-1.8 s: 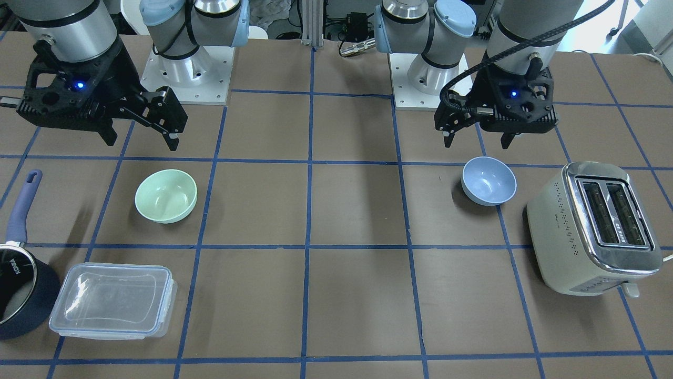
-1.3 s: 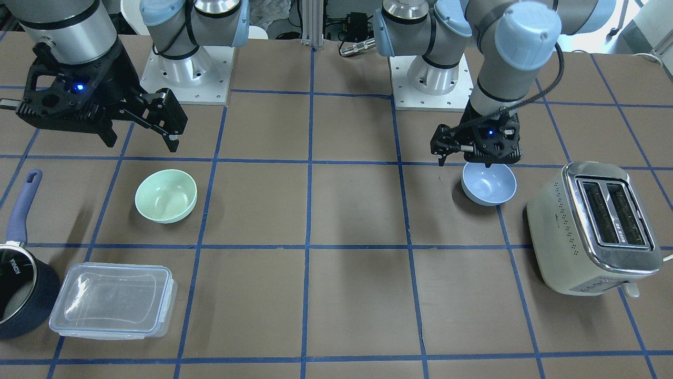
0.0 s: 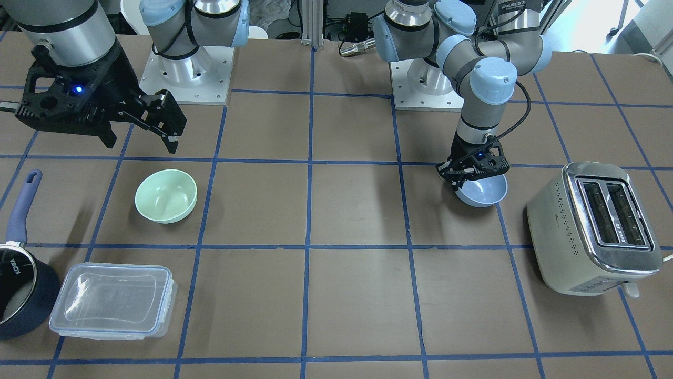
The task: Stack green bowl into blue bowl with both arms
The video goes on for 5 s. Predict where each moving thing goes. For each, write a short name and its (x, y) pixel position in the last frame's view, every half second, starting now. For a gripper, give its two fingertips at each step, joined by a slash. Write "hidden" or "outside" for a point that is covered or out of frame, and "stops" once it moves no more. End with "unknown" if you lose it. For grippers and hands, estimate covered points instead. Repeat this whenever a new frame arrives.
green bowl: (166, 196) (166, 196) (166, 196) (166, 196) (166, 196) (166, 196) (170, 196) (217, 205) (265, 213) (295, 217) (311, 218)
blue bowl: (481, 185) (407, 201) (348, 214) (325, 223) (314, 225) stops
robot's left gripper: (456, 189)/(453, 190) (385, 203)/(383, 204) (315, 226)/(313, 227) (299, 236)/(288, 242) (358, 218)/(312, 227) (460, 177)/(407, 178) (499, 152)/(446, 152) (509, 149)/(454, 150) stops
robot's right gripper: (172, 148)/(116, 143) (172, 148)/(116, 144) (169, 150)/(113, 145) (134, 158)/(79, 156) (121, 180)/(77, 177) (153, 195)/(117, 193) (149, 199)/(137, 198) (147, 209)/(145, 209) (219, 219)/(217, 219) (279, 210)/(277, 210) (284, 213)/(282, 213)

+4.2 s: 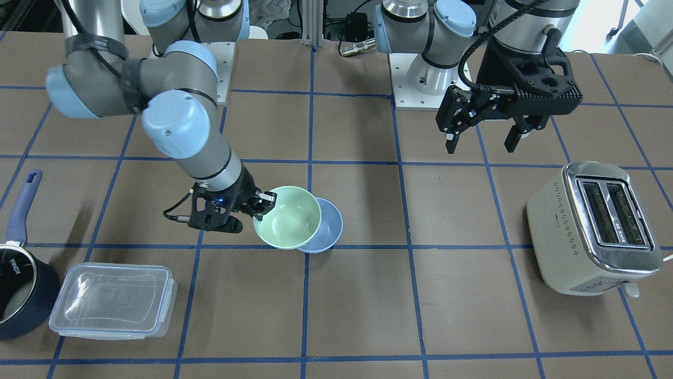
green bowl: (287, 217) (303, 217) (313, 218) stops
robot's right gripper: (258, 215)/(256, 215) (283, 209)/(281, 209) (284, 217)/(281, 216) (274, 224)/(245, 221) (202, 193)/(149, 189) (150, 138)/(92, 138) (148, 140)/(90, 140) (150, 140)/(92, 139) (152, 139)/(95, 138) (155, 132)/(99, 131) (162, 130)/(106, 131)

